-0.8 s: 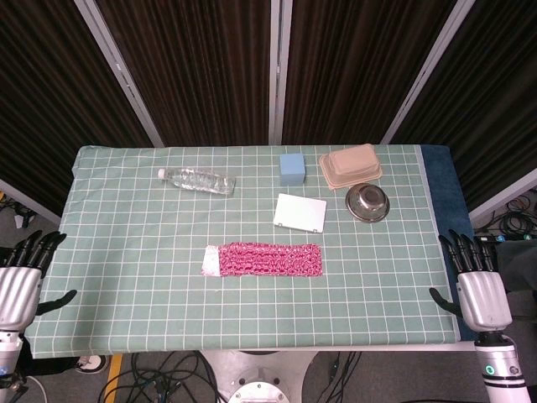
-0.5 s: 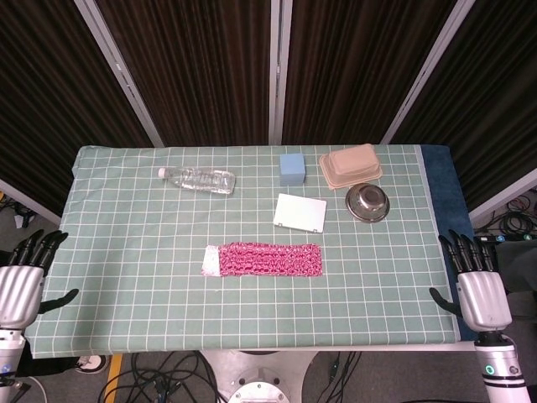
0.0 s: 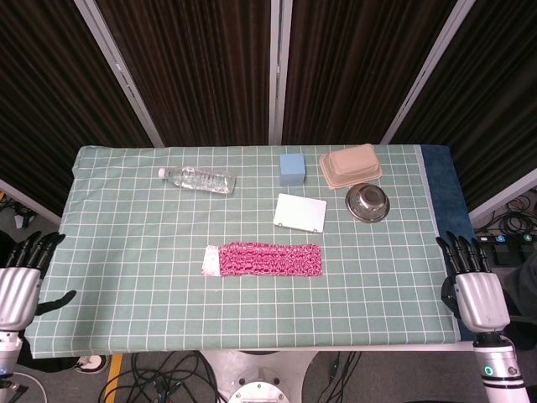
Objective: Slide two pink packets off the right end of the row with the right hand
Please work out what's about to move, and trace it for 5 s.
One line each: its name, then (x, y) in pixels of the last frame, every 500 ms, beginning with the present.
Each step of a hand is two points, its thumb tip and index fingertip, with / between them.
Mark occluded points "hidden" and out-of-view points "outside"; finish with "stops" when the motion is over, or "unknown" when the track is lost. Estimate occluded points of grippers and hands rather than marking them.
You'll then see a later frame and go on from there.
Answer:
pink patterned packet: (311, 260) (311, 260) (311, 260) (311, 260) (311, 260) (314, 260) (330, 259) (341, 260) stops
pink patterned packet: (309, 259) (309, 259) (309, 259) (309, 259) (309, 259) (309, 259) (309, 259) (309, 259) (309, 259) (310, 261) (320, 272)
left robot hand: (76, 291)/(65, 235) (76, 293)/(66, 236) (73, 292)/(63, 236) (68, 294)/(56, 237) (62, 296)/(49, 239) stops
right robot hand: (446, 284)/(437, 238) (428, 282)/(414, 243) (386, 284)/(367, 251) (351, 281)/(331, 254) (337, 278)/(318, 255) (334, 277)/(317, 256) (351, 279)/(335, 256) (361, 277)/(345, 253) (344, 276)/(327, 252) (331, 281)/(314, 259) (341, 295)/(322, 273)

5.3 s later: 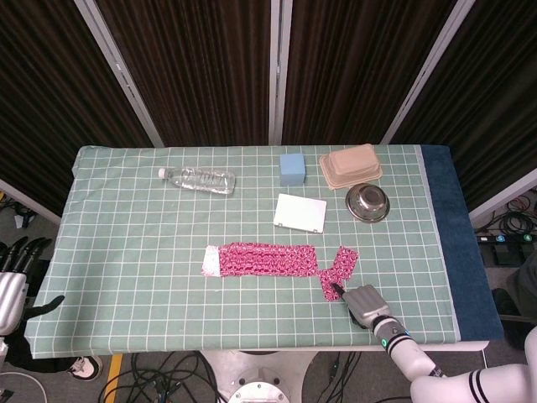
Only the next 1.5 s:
pink patterned packet: (331, 284) (335, 300) stops
right robot hand: (352, 306)/(332, 285) (357, 319)/(337, 300) (386, 286)/(368, 257) (438, 284)/(430, 232)

